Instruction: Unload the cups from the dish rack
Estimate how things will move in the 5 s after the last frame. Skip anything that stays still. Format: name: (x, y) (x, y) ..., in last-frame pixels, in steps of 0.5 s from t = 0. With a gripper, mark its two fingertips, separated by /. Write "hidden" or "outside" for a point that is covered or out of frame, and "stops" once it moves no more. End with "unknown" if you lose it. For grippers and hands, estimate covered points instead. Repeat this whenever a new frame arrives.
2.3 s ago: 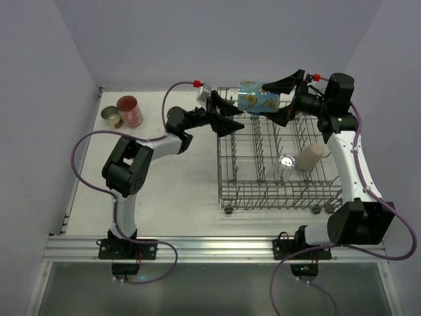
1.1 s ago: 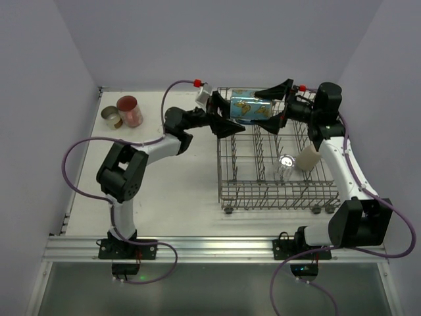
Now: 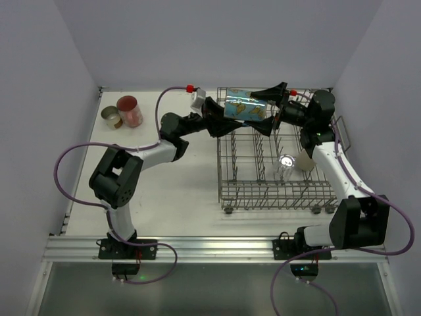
blue butterfly mug: (245, 106) (243, 109) (241, 113) (238, 113) (236, 108) (237, 107) (234, 101) (214, 91) (177, 93) (165, 114) (163, 120)
robot's left gripper: (241, 116)/(242, 123) (238, 118)/(240, 123) (234, 121)/(235, 125) (230, 124)/(232, 128) (224, 117)/(225, 120) (227, 116)/(228, 118) (228, 114)/(230, 117) (201, 95)/(204, 98) (173, 103)/(177, 104) (163, 121)/(166, 121) (162, 124)/(166, 124)
robot's right gripper: (251, 95)/(244, 121) (249, 98)/(243, 123) (248, 101)/(241, 126) (246, 108)/(240, 131) (246, 114)/(238, 130) (247, 116)/(238, 130) (250, 120)/(243, 140) (250, 124)/(250, 141) (252, 125)/(253, 142) (256, 122)/(256, 138) (260, 121)/(260, 137)

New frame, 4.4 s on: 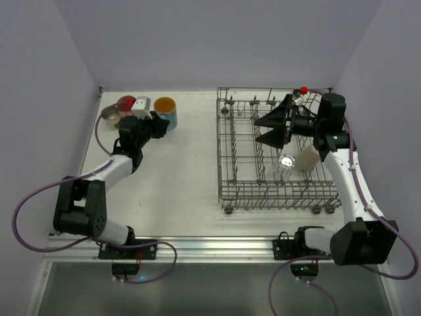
clear glass tumbler: (284, 168) (284, 168) (284, 168) (284, 168) (284, 168) (284, 168) (284, 168) (283, 155) (282, 136) (262, 117) (248, 113)
robot's left gripper: (164, 120)/(168, 120) (162, 124)/(166, 124) (159, 117)/(162, 116) (157, 118)/(161, 118) (157, 117)/(164, 117) (152, 115)/(168, 113) (150, 110)/(166, 108) (154, 96)/(172, 99) (178, 101)/(191, 104) (205, 101)/(205, 102) (225, 117)/(223, 113)
robot's right gripper: (255, 122)/(256, 138) (260, 121)/(260, 137) (258, 120)/(262, 136) (260, 121)/(270, 135) (269, 134)/(291, 145) (277, 153)/(301, 162) (275, 162)/(296, 170) (277, 162)/(292, 167) (282, 132)/(298, 139) (264, 109)/(276, 118) (251, 105)/(259, 116)

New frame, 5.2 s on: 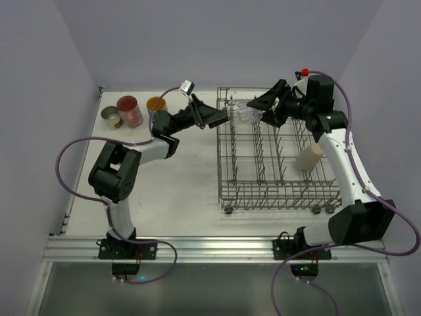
clear glass tumbler: (245, 112) (239, 114) (227, 112) (206, 94) (188, 106) (183, 112) (181, 116) stops
robot's left gripper: (230, 117)/(227, 113) (234, 116)/(231, 113) (230, 112)/(230, 112) (208, 90)/(208, 90) (193, 114)/(194, 114) (189, 115)/(191, 116) (187, 120)/(188, 121) (183, 120)/(194, 122) (183, 105)/(197, 108) (181, 91)/(197, 95) (184, 93)/(200, 97)
robot's right gripper: (249, 105)/(255, 115) (241, 110)/(247, 120) (237, 106)/(246, 122) (259, 107)/(276, 122) (281, 122)/(304, 134) (293, 136)/(319, 146) (303, 148)/(328, 160) (304, 148)/(326, 162) (302, 146)/(322, 160) (302, 146)/(321, 160) (304, 153)/(317, 162)

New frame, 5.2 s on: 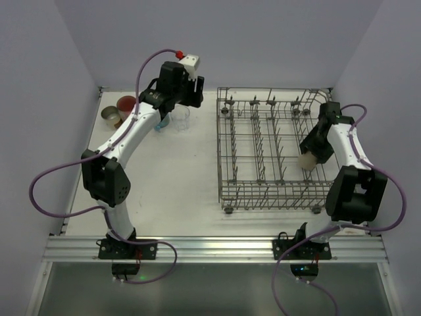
beige cup: (311, 157) (313, 157) (311, 156) (312, 157) (312, 157) (312, 157) (313, 157) (314, 154) (317, 139) (293, 123) (270, 120)
robot's left gripper: (187, 94)/(202, 98) (192, 98)/(207, 102) (194, 97)/(209, 102) (195, 100)/(209, 104) (195, 100)/(210, 105) (196, 101)/(210, 106) (196, 101)/(211, 106) (196, 102)/(211, 107) (206, 98)/(220, 103) (231, 104)/(234, 110) (237, 115)/(234, 117)
robot's right gripper: (305, 154)/(317, 162) (310, 155)/(312, 156) (301, 149)/(319, 160) (305, 144)/(325, 158) (310, 148)/(323, 157) (310, 148)/(324, 157) (309, 147)/(326, 158) (310, 148)/(325, 157) (317, 129)/(332, 140) (294, 114)/(305, 126) (276, 111)/(280, 124)

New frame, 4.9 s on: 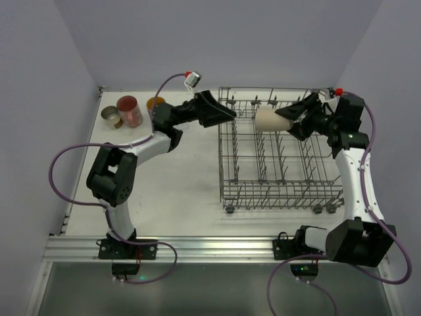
beige cup: (274, 120) (253, 119) (241, 119) (197, 96) (158, 120) (161, 132) (164, 135) (166, 134) stops
robot's left gripper: (236, 113)/(233, 117) (244, 119)/(240, 121) (242, 119)/(241, 119) (195, 87)/(196, 87) (168, 132)/(168, 132) (168, 144)/(169, 144) (171, 142)/(173, 141) (163, 139)/(180, 138) (164, 125)/(183, 123) (163, 123)/(182, 121) (157, 115)/(178, 113)
robot's right gripper: (277, 112)/(282, 125) (257, 108)/(261, 121) (247, 105)/(253, 121) (267, 102)/(283, 118) (274, 114)/(295, 127) (274, 120)/(295, 133) (272, 127)/(294, 139) (271, 130)/(293, 141) (271, 134)/(292, 144) (268, 139)/(290, 148) (267, 145)/(289, 153)

